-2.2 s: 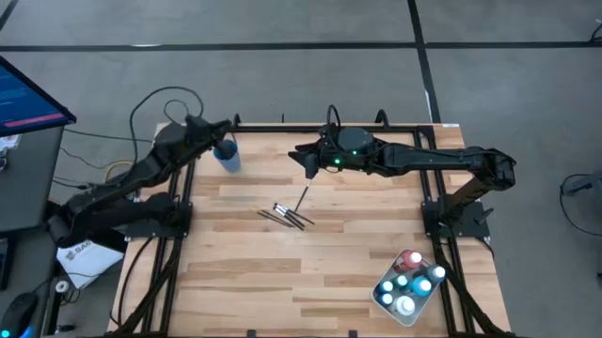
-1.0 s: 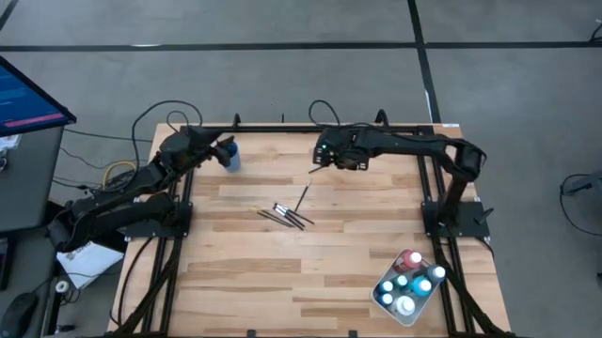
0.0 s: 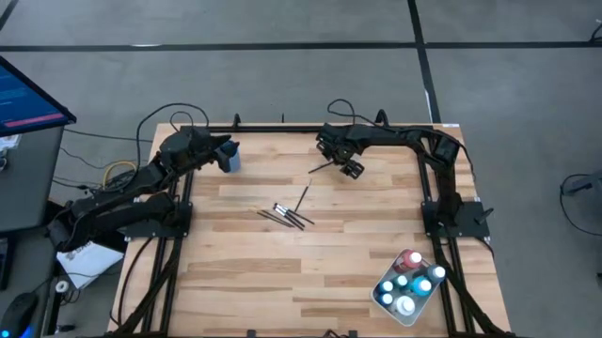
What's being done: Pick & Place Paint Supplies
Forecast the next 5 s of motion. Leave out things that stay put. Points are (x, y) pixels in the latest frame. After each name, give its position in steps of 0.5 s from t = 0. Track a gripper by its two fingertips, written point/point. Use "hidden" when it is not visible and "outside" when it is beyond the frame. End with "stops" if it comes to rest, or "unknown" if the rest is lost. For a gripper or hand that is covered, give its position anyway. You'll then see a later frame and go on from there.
thin paintbrush with yellow tip: (326, 165) (326, 165) (326, 165) (326, 165) (326, 165) hidden hidden hidden (359, 180) (357, 179) (340, 174)
robot's left gripper: (232, 136)/(239, 142) (235, 139)/(241, 145) (236, 141)/(242, 147) (236, 141)/(242, 147) (237, 141)/(243, 147) (238, 143)/(243, 149) (238, 144)/(244, 149) (238, 143)/(244, 149) (238, 143)/(244, 149) (238, 143)/(244, 148) (244, 153)/(247, 158)
robot's right gripper: (329, 160)/(340, 169) (333, 160)/(342, 171) (318, 140)/(330, 148) (313, 148)/(324, 153) (317, 161)/(319, 162) (328, 186)/(328, 186) (344, 178)/(349, 177) (352, 173)/(364, 172) (356, 177)/(365, 176) (358, 174)/(359, 174) (345, 168)/(345, 168)

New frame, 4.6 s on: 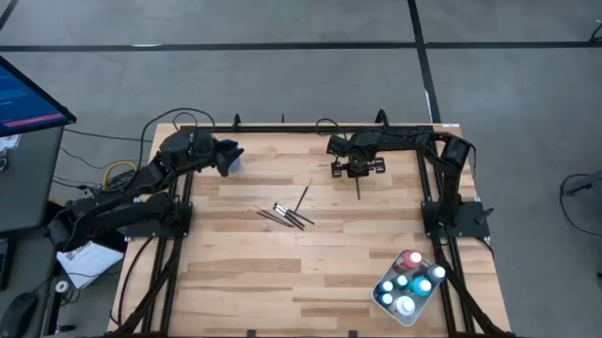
thin paintbrush with yellow tip: (357, 179) (336, 173) (303, 169) (292, 169) hidden hidden hidden hidden hidden hidden hidden
robot's left gripper: (238, 143)/(244, 149) (247, 158)/(249, 162) (259, 148)/(257, 150) (269, 151)/(268, 153) (284, 153)/(283, 156) (291, 152)/(288, 156) (288, 163)/(286, 168) (268, 190)/(267, 202) (262, 193)/(258, 204) stops
robot's right gripper: (358, 174)/(358, 174) (337, 166)/(337, 166) (298, 163)/(298, 163) (292, 160)/(292, 160) (291, 161)/(291, 161) (290, 163)/(290, 163) (296, 169)/(296, 169) (303, 176)/(305, 175) (307, 201)/(309, 199) (310, 206)/(313, 204) (310, 206)/(313, 204)

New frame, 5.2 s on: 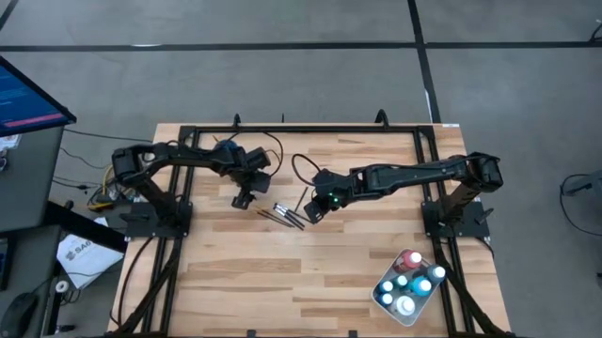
thin paintbrush with yellow tip: hidden hidden hidden hidden hidden (229, 134) hidden hidden (222, 146) stops
robot's left gripper: (260, 188)/(256, 199) (255, 195)/(254, 198) (254, 196)/(254, 197) (266, 165)/(266, 165) (238, 115)/(238, 115) (233, 124)/(233, 124) (234, 132)/(237, 135) (248, 139)/(254, 145) (285, 165)/(289, 172) (299, 173)/(304, 180) (306, 177)/(311, 184)
robot's right gripper: (310, 206)/(313, 204) (310, 206)/(313, 204) (310, 206)/(313, 204) (309, 205)/(311, 203) (308, 205)/(310, 203) (308, 205)/(310, 203) (308, 204)/(311, 202) (316, 203)/(319, 202) (311, 191)/(312, 190) (346, 157)/(346, 157) (357, 158)/(357, 158)

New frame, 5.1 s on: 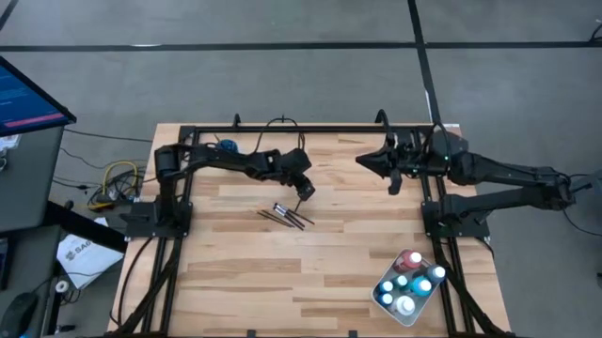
black paintbrush with white tip: (303, 195) (303, 195) (295, 189) (303, 185) (301, 163) (300, 156) stops
robot's left gripper: (305, 177)/(311, 184) (304, 181)/(309, 187) (306, 184)/(306, 184) (314, 177)/(314, 177) (289, 123)/(289, 123) (282, 140)/(282, 140) (310, 145)/(312, 151) (310, 159)/(312, 164) (308, 146)/(311, 151) (291, 142)/(293, 145) (293, 143)/(295, 148)
robot's right gripper: (356, 159)/(356, 159) (355, 161)/(355, 161) (364, 162)/(364, 162) (382, 157)/(382, 157) (403, 167)/(403, 167) (389, 157)/(389, 157) (385, 157)/(385, 157) (382, 158)/(382, 158) stops

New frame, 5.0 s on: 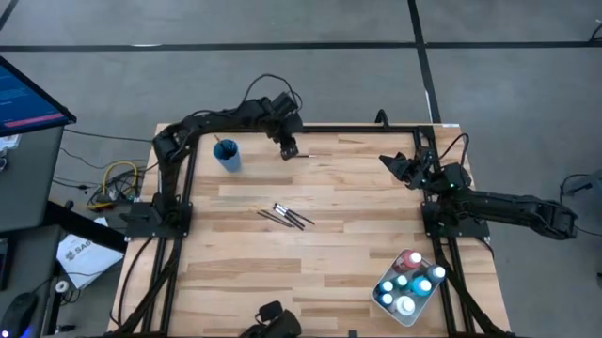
black paintbrush with white tip: (299, 157) (299, 158) (299, 157) (299, 157) (299, 160) (302, 166) (307, 170) (308, 171) (308, 171) (308, 171) (305, 178)
robot's left gripper: (293, 143)/(295, 148) (293, 125)/(295, 128) (291, 148)/(294, 154) (290, 156)/(294, 164) (287, 165)/(290, 172) (292, 181)/(293, 185) (307, 166)/(314, 173) (307, 165)/(312, 172) (303, 168)/(309, 173) (303, 173)/(308, 178) (300, 180)/(300, 180)

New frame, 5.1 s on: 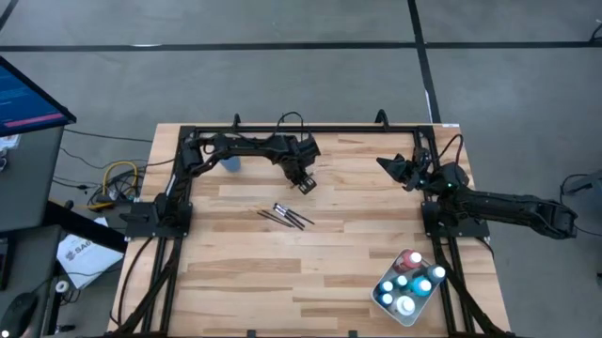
black paintbrush with white tip: (304, 180) (300, 171) (240, 127) (232, 134) (226, 142) (227, 148) hidden hidden (229, 150) stops
robot's left gripper: (300, 182)/(300, 182) (299, 172)/(299, 172) (243, 134)/(244, 134) (226, 141)/(226, 141) (226, 148)/(227, 148) (226, 148)/(231, 149) (246, 143)/(251, 147) (245, 150)/(247, 153) (219, 149)/(219, 149) (217, 156)/(217, 156) (217, 156)/(217, 156)
robot's right gripper: (377, 158)/(377, 158) (377, 159)/(377, 159) (377, 158)/(377, 158) (377, 156)/(377, 156) (377, 156)/(377, 156) (378, 155)/(378, 155) (378, 155)/(378, 155) (339, 169)/(339, 169) (293, 193)/(295, 189) (291, 212)/(293, 208) (290, 209)/(292, 204)

